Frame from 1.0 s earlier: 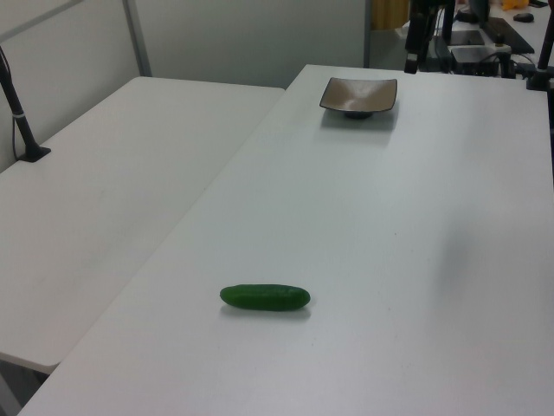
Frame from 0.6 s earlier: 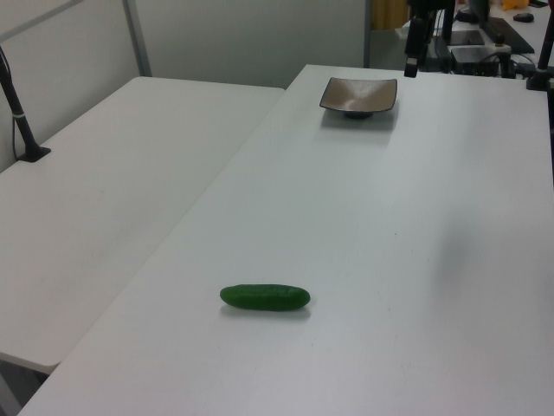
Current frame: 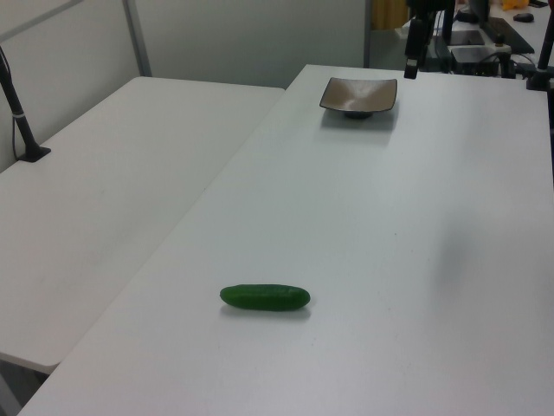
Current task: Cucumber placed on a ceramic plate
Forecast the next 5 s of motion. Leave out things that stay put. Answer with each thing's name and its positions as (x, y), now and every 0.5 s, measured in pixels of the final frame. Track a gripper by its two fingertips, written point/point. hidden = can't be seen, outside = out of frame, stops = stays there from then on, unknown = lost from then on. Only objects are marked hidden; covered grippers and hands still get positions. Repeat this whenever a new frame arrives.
green cucumber: (265, 297) (265, 297) (265, 297) (265, 297) (265, 297) (265, 297) (265, 297) (265, 296) (260, 277) (276, 182) (333, 99)
gripper: (417, 69)/(410, 82) (400, 87)/(396, 102) (336, 148)/(327, 167) (296, 209)/(286, 234) (281, 258)/(275, 288) (276, 275)/(270, 306) (276, 280)/(269, 311) (272, 291)/(269, 307) (266, 277)/(262, 292) (286, 181)/(279, 191) (343, 100)/(337, 107)

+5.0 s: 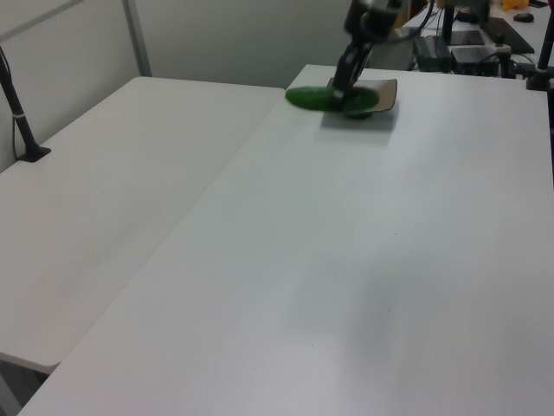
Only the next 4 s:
green cucumber: (332, 100) (361, 60) (385, 46) (375, 48) (363, 74) (357, 93) stops
gripper: (341, 102)/(336, 109) (367, 64)/(364, 70) (389, 47)/(389, 54) (378, 50)/(375, 58) (366, 76)/(363, 85) (362, 88)/(360, 100) (363, 65)/(358, 87) (385, 26)/(381, 45) (432, 28)/(428, 39)

